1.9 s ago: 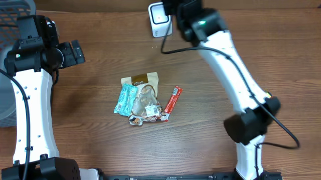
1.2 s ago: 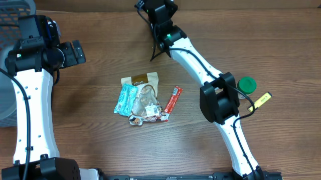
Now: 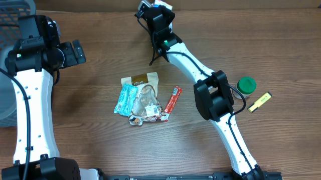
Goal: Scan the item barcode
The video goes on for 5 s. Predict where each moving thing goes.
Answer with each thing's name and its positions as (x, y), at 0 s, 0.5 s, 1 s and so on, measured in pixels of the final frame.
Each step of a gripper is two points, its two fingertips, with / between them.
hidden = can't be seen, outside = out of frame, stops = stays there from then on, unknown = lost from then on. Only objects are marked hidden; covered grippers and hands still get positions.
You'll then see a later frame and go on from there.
small orange packet: (162, 8) hidden (221, 77) (228, 84) (232, 87) (231, 84) (230, 83) (230, 83) hidden hidden hidden
red stick sachet: (172, 103) (172, 103) (172, 103) (172, 103) (172, 103) (172, 103) (172, 103) (172, 103) (174, 103) (178, 102) (182, 101)
green-lidded jar: (244, 87) (244, 87) (244, 87) (248, 88) (252, 88) (255, 87) stops
robot's right gripper: (165, 9)/(165, 9) (186, 17)/(186, 17) (226, 67)/(226, 67) (227, 91)/(227, 91) (242, 85)/(242, 85) (230, 83)/(238, 84) (215, 75)/(223, 76) (178, 88)/(186, 89) (162, 106)/(170, 107) (179, 114)/(186, 114) (198, 106)/(205, 105)

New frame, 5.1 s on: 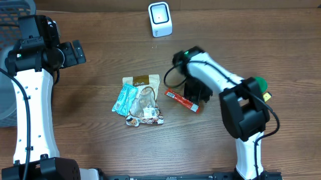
robot's right gripper: (199, 102)/(206, 102) (185, 104)/(187, 105) (190, 110)/(192, 111) (198, 107)/(200, 107) (179, 112)/(180, 112) (163, 97)/(166, 98) (173, 85)/(177, 86) (183, 101)/(190, 102) (179, 106)/(183, 106) (184, 103)/(194, 105) (180, 111)/(187, 112)

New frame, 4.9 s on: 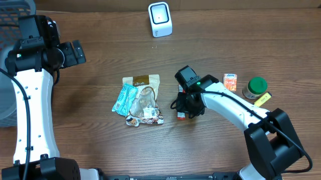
red stick sachet: (181, 101) (181, 102) (185, 103) (186, 101) (178, 87) (174, 81) (175, 79) (172, 79) (167, 81) (163, 82) (157, 85)
robot's left gripper: (54, 62)/(81, 53) (54, 62)/(81, 53) (54, 62)/(81, 53) (54, 62)/(81, 53) (54, 62)/(81, 53) (54, 62)/(81, 53) (54, 62)/(81, 53) (55, 61)/(82, 53) (101, 67)/(123, 61) (124, 69)/(145, 67) (142, 70)/(155, 69)
robot's right gripper: (180, 110)/(188, 112) (182, 113)/(188, 115) (182, 113)/(187, 114) (194, 111)/(194, 111) (184, 94)/(184, 94) (180, 93)/(180, 93) (184, 89)/(184, 89) (184, 90)/(184, 90) (178, 92)/(178, 92) (172, 93)/(172, 93) (166, 94)/(166, 94)

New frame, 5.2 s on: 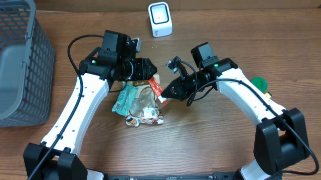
red stick sachet: (155, 86) (153, 82) (153, 81) (152, 79) (146, 72) (150, 72) (151, 73) (152, 72) (153, 72) (153, 72) (151, 76)
robot's left gripper: (142, 72)/(154, 70) (143, 71)/(152, 70) (145, 67)/(151, 65) (148, 66)/(148, 66) (139, 59)/(139, 59) (146, 59)/(146, 59) (147, 59)/(147, 59) (147, 59)/(147, 59) (146, 58)/(146, 58) (138, 57)/(142, 54) (125, 61)/(135, 55)
robot's right gripper: (163, 95)/(163, 95) (160, 91)/(160, 91) (159, 92)/(159, 92) (159, 91)/(159, 91) (173, 79)/(175, 77) (159, 90)/(158, 87) (158, 89)/(157, 87) (157, 89)/(157, 87) (157, 88)/(157, 88) (158, 87)/(158, 87) (162, 88)/(162, 88)

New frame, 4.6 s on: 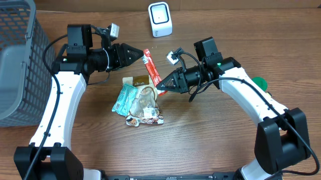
red stick sachet: (153, 72) (151, 77) (148, 81) (147, 82) (147, 82) (149, 81) (149, 80) (146, 77) (143, 75) (143, 75) (145, 73)
robot's left gripper: (135, 57)/(140, 54) (124, 61)/(136, 55) (130, 61)/(141, 57) (139, 61)/(144, 59) (144, 60)/(144, 60) (145, 62)/(145, 62) (146, 60)/(146, 60) (140, 57)/(140, 57) stops
robot's right gripper: (159, 87)/(159, 87) (162, 88)/(162, 88) (152, 93)/(152, 93) (152, 94)/(152, 94) (152, 94)/(152, 93) (155, 91)/(156, 87) (155, 90)/(156, 86) (155, 89)/(155, 87) (155, 90)/(155, 85) (152, 92)/(152, 87) (153, 89)/(153, 89)

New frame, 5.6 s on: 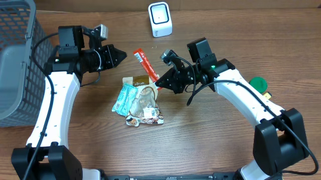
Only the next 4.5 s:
red stick sachet: (148, 69) (160, 44) (166, 21) (168, 9) (166, 14) (165, 19) (167, 19) (168, 18) (167, 15) (163, 10)
robot's left gripper: (123, 55)/(123, 55) (87, 59)/(106, 52) (79, 60)/(103, 52) stops
robot's right gripper: (157, 83)/(157, 83) (170, 57)/(170, 57) (187, 23)/(187, 23) (184, 19)/(184, 19) (182, 23)/(182, 23) (182, 23)/(182, 23) (183, 27)/(183, 27) (184, 20)/(184, 20) (183, 22)/(183, 22) (173, 23)/(173, 23)

